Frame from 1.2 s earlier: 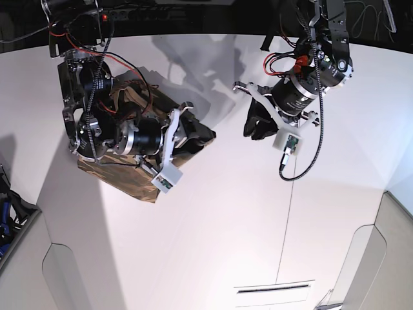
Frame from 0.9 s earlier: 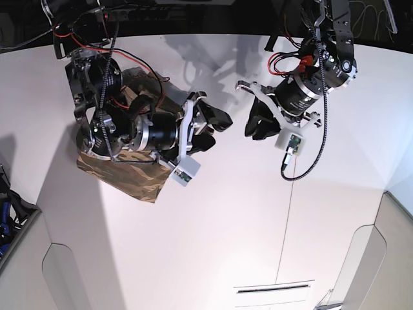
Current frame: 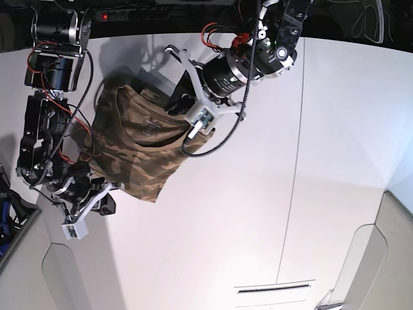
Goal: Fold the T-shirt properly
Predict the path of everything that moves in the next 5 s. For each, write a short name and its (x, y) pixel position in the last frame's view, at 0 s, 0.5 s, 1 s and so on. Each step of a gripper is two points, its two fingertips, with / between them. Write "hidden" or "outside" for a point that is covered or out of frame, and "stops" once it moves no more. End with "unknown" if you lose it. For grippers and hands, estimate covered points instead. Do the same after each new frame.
camouflage T-shirt: (141, 138) (150, 139) (165, 141) (181, 142) (182, 140) (185, 134) (188, 128) (191, 123) (193, 121) stops
robot's left gripper: (164, 109)/(159, 105) (152, 117)/(148, 114) (204, 148)/(200, 146) (221, 170)/(217, 168) (217, 136)/(212, 133) (211, 106)/(207, 103) (221, 144)/(216, 142) (221, 147)/(217, 145) (236, 141)/(231, 138) (295, 70)/(291, 67) outside
robot's right gripper: (111, 212)/(111, 212) (108, 193)/(108, 193) (123, 174)/(123, 174) (131, 150)/(131, 150) (118, 190)/(118, 190) (155, 180)/(155, 180) (155, 149)/(155, 149) (168, 110)/(167, 110) (126, 124)/(126, 124) (95, 69)/(95, 69) outside

